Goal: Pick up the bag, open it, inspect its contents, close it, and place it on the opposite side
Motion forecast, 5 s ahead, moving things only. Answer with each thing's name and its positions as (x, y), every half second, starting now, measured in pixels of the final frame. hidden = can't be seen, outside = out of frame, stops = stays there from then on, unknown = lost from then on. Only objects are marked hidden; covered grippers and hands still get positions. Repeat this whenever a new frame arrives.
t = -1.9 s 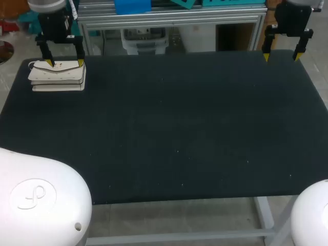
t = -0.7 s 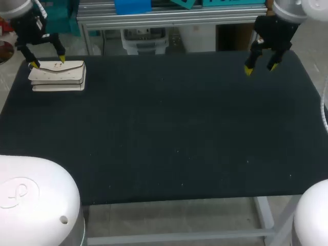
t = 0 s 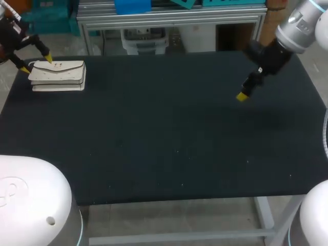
white flap handbag: (57, 76) (57, 76) (57, 76) (57, 76) (57, 76) (66, 79) (78, 83) (89, 87) (105, 95) (123, 103) (141, 109)
robot's left gripper: (38, 64) (36, 63) (29, 69) (30, 68) (34, 70) (41, 75) (58, 80) (64, 80) (73, 88) (99, 98) (115, 105)
robot's right gripper: (244, 90) (241, 91) (224, 96) (215, 99) (213, 100) stops

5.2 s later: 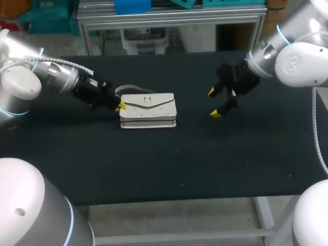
white flap handbag: (148, 110) (157, 108) (163, 107) stops
robot's left gripper: (122, 107) (131, 106) (137, 106) (138, 104) (130, 100) (126, 94) (128, 89) (131, 88) (130, 91) (128, 95) (129, 99)
robot's right gripper: (214, 102) (214, 102) (214, 102) (213, 103) (212, 101) (206, 101) (199, 99) (189, 105) (188, 105) (184, 105) (182, 105)

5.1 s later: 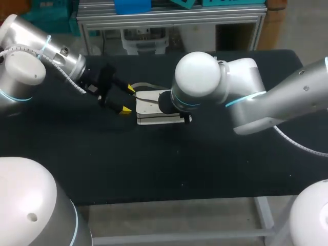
robot's left gripper: (129, 100) (132, 101) (133, 100) (133, 97) (136, 94) (147, 102) (150, 100) (151, 96) (148, 85) (146, 82) (146, 89)

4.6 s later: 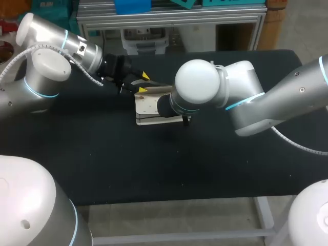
white flap handbag: (163, 104) (163, 104) (163, 104) (163, 103) (163, 101) (162, 99) (158, 95) (157, 92) (157, 89) (161, 86) (170, 89)
robot's left gripper: (145, 83) (147, 88) (152, 87) (153, 82) (153, 80) (153, 78) (152, 72) (150, 67) (150, 64) (153, 59) (161, 62)
robot's right gripper: (180, 107) (180, 107) (180, 107) (180, 107) (180, 107) (181, 106) (181, 100) (186, 94) (189, 84) (189, 78) (190, 74)

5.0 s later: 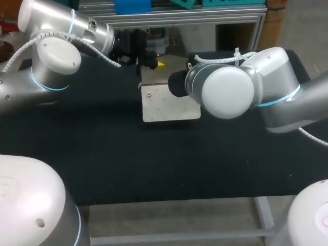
robot's right gripper: (190, 74) (186, 75) (184, 85) (186, 84) (181, 86) (182, 90) stops

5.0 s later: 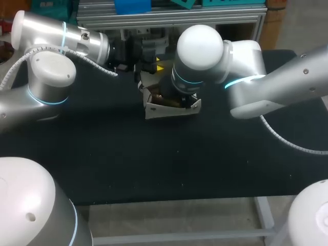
white flap handbag: (171, 90) (171, 90) (173, 91) (173, 100) (170, 100) stops
robot's left gripper: (161, 66) (161, 66) (162, 65) (164, 71) (161, 74) (161, 77) (161, 77) (160, 78) (161, 78) (162, 79) (163, 80)
robot's right gripper: (182, 92) (182, 90) (181, 83) (185, 80) (190, 88) (195, 98) (189, 102) (189, 109) (189, 115) stops

